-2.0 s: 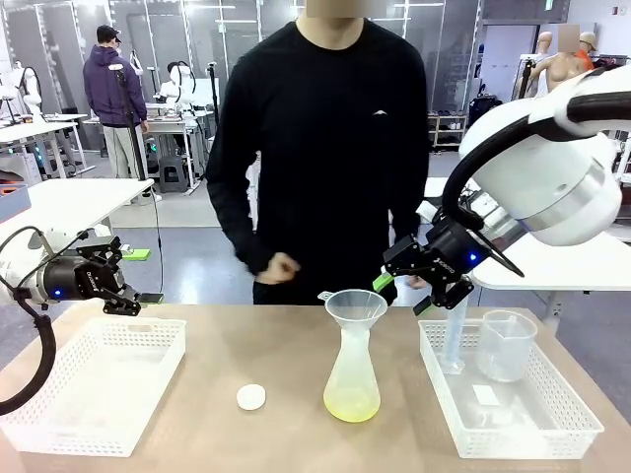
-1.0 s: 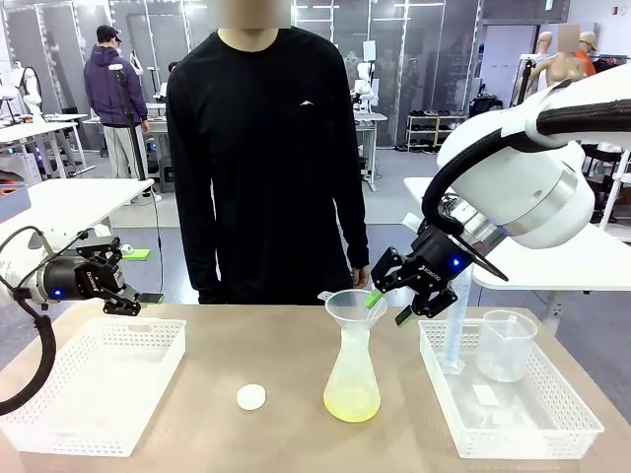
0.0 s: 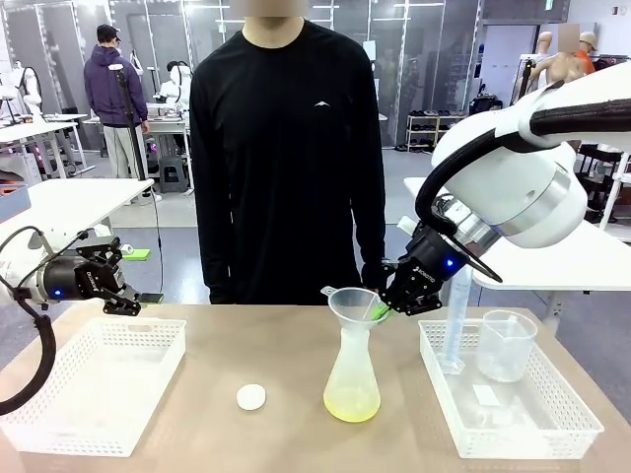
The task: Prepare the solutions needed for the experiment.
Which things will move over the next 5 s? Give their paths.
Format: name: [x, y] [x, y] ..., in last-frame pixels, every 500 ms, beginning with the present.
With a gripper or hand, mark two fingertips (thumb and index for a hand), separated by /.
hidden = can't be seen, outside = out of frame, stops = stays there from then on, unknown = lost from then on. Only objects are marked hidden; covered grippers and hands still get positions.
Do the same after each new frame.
clear plastic funnel: [357, 314] [354, 309] [352, 289] [354, 261] [414, 259] [473, 256] [495, 280] [493, 320] [492, 356] [495, 374] [499, 391]
conical flask with yellow liquid: [352, 377] [352, 377] [352, 377] [352, 377] [352, 377] [352, 377] [345, 368] [334, 353] [326, 338] [331, 326] [335, 313]
hand on the left: [231, 311]/[225, 322] [235, 312]/[229, 323] [237, 312]/[231, 323] [237, 312]/[231, 323] [237, 312]/[231, 323] [237, 312]/[231, 323] [237, 310]/[230, 320] [237, 306]/[230, 315] [238, 307]/[231, 316] [247, 325]/[240, 339] [256, 343]/[248, 362]
hand on the right: [369, 294]/[374, 301] [375, 299]/[380, 305] [376, 301]/[381, 306] [374, 301]/[380, 306] [369, 296]/[375, 303] [365, 292]/[371, 299] [355, 291]/[361, 304] [343, 291]/[347, 313] [333, 289]/[337, 318] [332, 280]/[341, 303] [331, 271]/[344, 288]
robot's right gripper: [375, 320]/[373, 319] [373, 315]/[372, 314] [374, 293]/[373, 292] [378, 261]/[376, 260] [416, 262]/[414, 261] [512, 255]/[510, 254] [525, 282]/[523, 281] [518, 343]/[516, 342] [515, 350]/[509, 347] [525, 359]/[493, 342] [527, 360]/[490, 340]

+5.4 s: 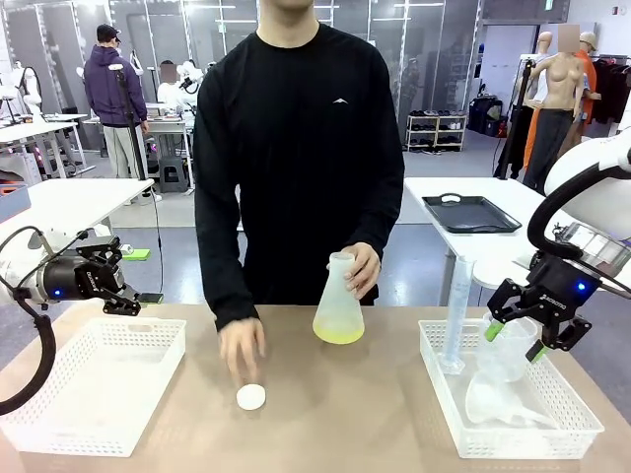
conical flask with yellow liquid: [339, 303] [342, 301] [317, 293] [303, 289] [308, 292] [315, 293] [312, 293] [310, 310] [297, 360] [294, 371] [294, 371]
white screw cap: [251, 397] [289, 302] [313, 239] [301, 244] [304, 248] [311, 249] [311, 252] [305, 266] [296, 315] [292, 328] [292, 328]
hand on the left: [263, 357]/[254, 380] [289, 283]/[283, 302] [303, 235]/[311, 243] [294, 237]/[299, 238] [301, 237]/[300, 245] [295, 231]/[300, 236] [301, 240]/[310, 248] [300, 258]/[308, 267] [300, 305]/[299, 316] [283, 304]/[280, 314] [260, 304]/[255, 313]
hand on the right: [330, 264]/[347, 276] [330, 263]/[346, 275] [309, 255]/[319, 268] [299, 256]/[300, 267] [303, 255]/[305, 269] [306, 257]/[314, 270] [307, 260]/[313, 273] [317, 270]/[335, 278] [364, 281]/[370, 288] [364, 284]/[368, 291] [360, 279]/[363, 286]
robot's right gripper: [528, 360]/[490, 339] [507, 346]/[475, 323] [484, 312]/[471, 281] [492, 308]/[498, 268] stops

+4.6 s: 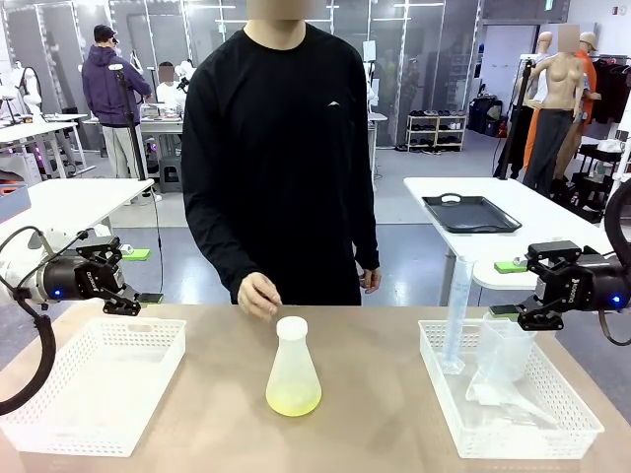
clear plastic funnel: [503, 396] [503, 396] [503, 396] [503, 396] [503, 396] [503, 396] [502, 394] [491, 365] [462, 270] [466, 213] [474, 205]
white perforated plastic basket: [505, 390] [505, 390] [505, 390] [505, 390] [505, 390] [505, 390] [504, 388] [491, 358] [453, 262] [454, 210] [463, 202]
clear graduated cylinder: [456, 316] [456, 316] [456, 316] [456, 316] [456, 316] [456, 316] [456, 315] [451, 292] [432, 216] [431, 178] [446, 171]
clear plastic beaker: [506, 346] [506, 346] [506, 346] [506, 346] [506, 346] [506, 346] [505, 344] [495, 320] [464, 239] [457, 196] [469, 186]
hand on the left: [279, 301]/[276, 310] [255, 304]/[250, 314] [231, 308]/[223, 318] [272, 295]/[264, 304] [355, 270]/[349, 278] [454, 352]/[451, 370] [530, 417]/[531, 439] [509, 385]/[513, 396] [457, 267]/[462, 276] [460, 214]/[464, 220] [471, 201]/[475, 207]
hand on the right: [362, 284]/[366, 292] [359, 277]/[363, 285] [356, 271]/[359, 279] [366, 264]/[369, 271] [384, 256]/[387, 263] [411, 276]/[419, 286] [435, 295]/[446, 306] [436, 290]/[449, 300] [418, 226]/[430, 235] [417, 189]/[425, 195] [431, 181]/[439, 185]
robot's left gripper: [150, 258]/[162, 296] [159, 260]/[171, 295] [198, 291]/[208, 300] [198, 291]/[208, 301] [209, 300]/[223, 291] [216, 337]/[229, 308] [222, 335]/[236, 308] [243, 331]/[258, 300] [257, 304]/[273, 270] [272, 304]/[290, 272] [269, 325]/[291, 292]

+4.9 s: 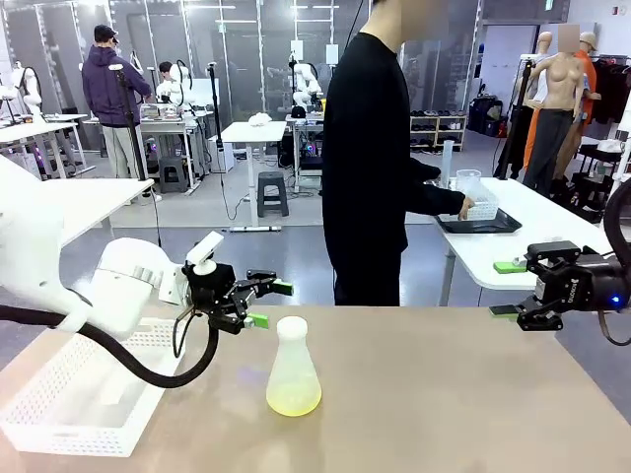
conical flask with yellow liquid: [294, 371] [294, 371] [294, 371] [294, 371] [294, 371] [294, 371] [295, 370] [294, 367] [294, 366] [293, 348] [282, 301]
white screw cap: [292, 328] [292, 328] [292, 328] [292, 328] [292, 328] [292, 328] [294, 324] [293, 321] [292, 320] [293, 302] [284, 253]
clear graduated cylinder: [446, 170] [449, 175] [452, 180] stops
hand on the left: [470, 200]/[474, 206] [474, 204]/[478, 210] [477, 208]/[481, 215] [480, 206]/[487, 212] [482, 208]/[488, 216] [482, 208]/[488, 218] [486, 207]/[491, 215] stops
hand on the right: [431, 181]/[439, 185] outside outside outside outside outside outside outside [454, 189]/[461, 192] stops
robot's left gripper: [270, 322]/[291, 290] [266, 341]/[290, 309] [271, 346]/[296, 319] [280, 350]/[306, 324] [292, 357]/[320, 332] [296, 353]/[320, 334] [307, 349]/[318, 339] [314, 343]/[318, 340] [316, 340]/[316, 340] [314, 327]/[320, 323] [303, 276]/[310, 271]

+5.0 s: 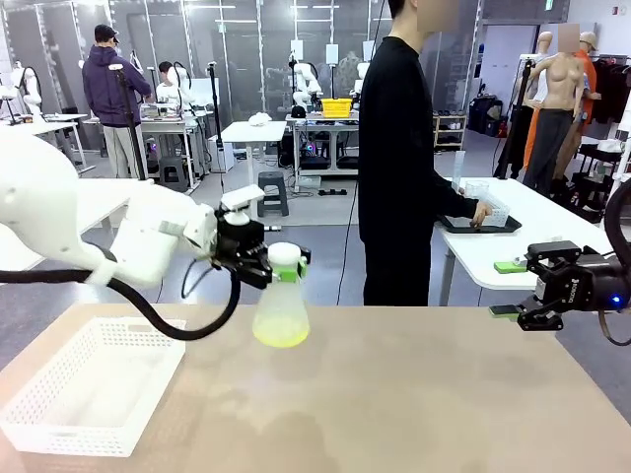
conical flask with yellow liquid: [282, 301] [197, 287] [112, 273] [84, 283] [86, 302] [92, 325] [98, 338] [104, 347] [107, 349] stops
white screw cap: [284, 253] [195, 240] [106, 227] [70, 236] [69, 257] [75, 281] [83, 295] [91, 304] [95, 307] stops
robot's left gripper: [303, 276]/[310, 271] [227, 244]/[234, 239] [134, 247]/[139, 242] [97, 252]/[102, 247] [101, 273]/[106, 268] [104, 297]/[110, 291] [110, 315]/[116, 309] [117, 322]/[122, 316] [118, 325]/[126, 317] [106, 333]/[127, 312] [101, 335]/[125, 311]

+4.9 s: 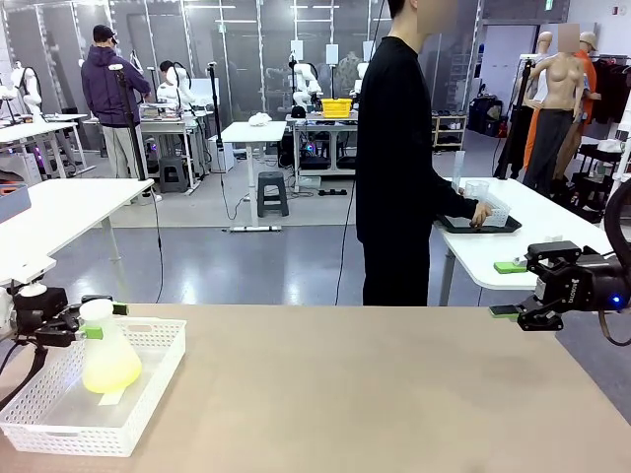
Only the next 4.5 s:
hand on the left: [487, 207]/[492, 214] [487, 207]/[492, 214] [487, 207]/[492, 215] [460, 207]/[458, 215] [375, 243]/[371, 249] [418, 220]/[415, 227] [469, 209]/[470, 216] [482, 210]/[486, 216] [485, 211]/[486, 222] [485, 211]/[485, 224]
robot's left gripper: [102, 335]/[125, 311] [102, 333]/[124, 310] [102, 333]/[125, 310] [78, 329]/[104, 308] [32, 297]/[62, 284] [31, 285]/[63, 280] [26, 281]/[58, 285] [22, 280]/[53, 293] [18, 275]/[48, 299] [32, 257]/[57, 292]

